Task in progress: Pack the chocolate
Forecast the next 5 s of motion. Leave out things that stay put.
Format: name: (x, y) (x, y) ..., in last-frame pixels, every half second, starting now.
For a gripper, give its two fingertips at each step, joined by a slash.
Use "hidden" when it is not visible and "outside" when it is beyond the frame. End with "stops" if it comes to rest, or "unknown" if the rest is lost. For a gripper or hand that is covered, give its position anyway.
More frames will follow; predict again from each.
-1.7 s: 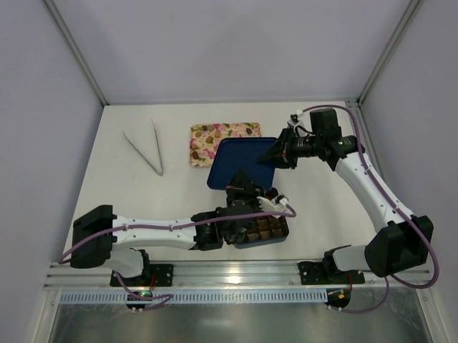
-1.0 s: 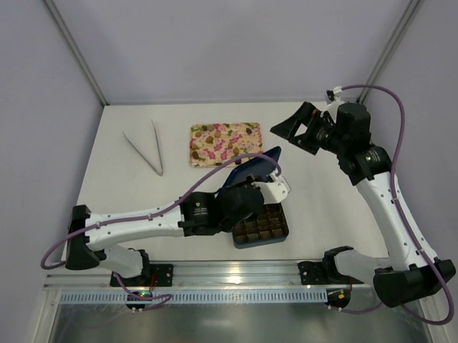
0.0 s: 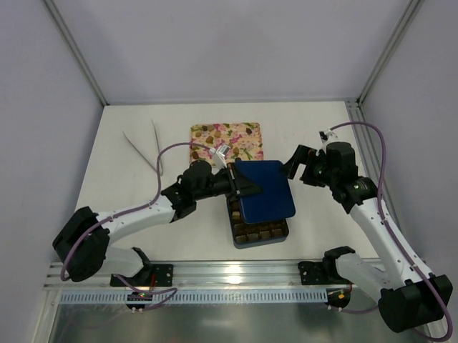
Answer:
dark blue tin lid: (265, 191) (265, 200) (263, 210) (262, 213) (263, 214) (263, 215) (261, 215) (259, 216) (257, 217) stops
robot's left gripper: (261, 189)/(262, 189) (263, 199)/(264, 199) (260, 208)/(260, 208) (258, 211)/(259, 210) (253, 211)/(254, 210) (247, 210)/(248, 209) (241, 210)/(243, 207) (235, 211)/(237, 209) (228, 215)/(232, 212) (220, 217)/(222, 215) (220, 218)/(222, 217)
robot's right gripper: (281, 169)/(302, 174) (279, 182)/(299, 188) (276, 188)/(296, 194) (273, 189)/(292, 195) (271, 197)/(288, 203) (269, 199)/(284, 205) (266, 201)/(281, 206) (264, 202)/(280, 207) stops

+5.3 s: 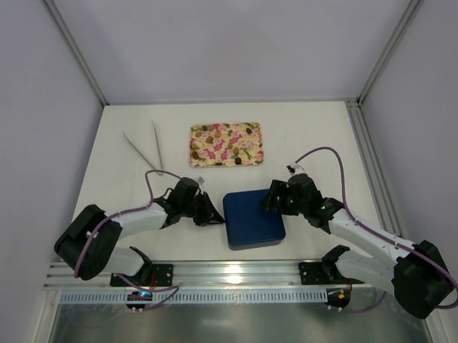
dark blue tin lid: (254, 217) (254, 218) (254, 218) (254, 218) (252, 218) (250, 219) (249, 221) (248, 221) (249, 219) (250, 217) (247, 211)
blue chocolate tin base with compartments: (254, 220) (254, 221) (254, 221) (254, 221) (252, 221) (250, 222) (249, 224) (248, 224) (249, 222) (250, 220) (247, 214)
robot's left gripper: (223, 221)/(224, 220) (224, 224)/(225, 223) (225, 224)/(226, 223) (224, 225)/(225, 225) (223, 226)/(225, 225) (215, 222)/(221, 220) (208, 219)/(215, 215) (216, 224)/(225, 220) (222, 223)/(228, 220) (225, 222)/(230, 218) (220, 210)/(226, 206)
robot's right gripper: (260, 204)/(277, 206) (259, 204)/(277, 206) (258, 206)/(277, 206) (253, 207)/(275, 206) (252, 206)/(274, 204) (251, 207)/(273, 206) (249, 209)/(271, 208) (249, 209)/(271, 209) (250, 208)/(273, 208) (252, 205)/(273, 206) (251, 202)/(270, 205)

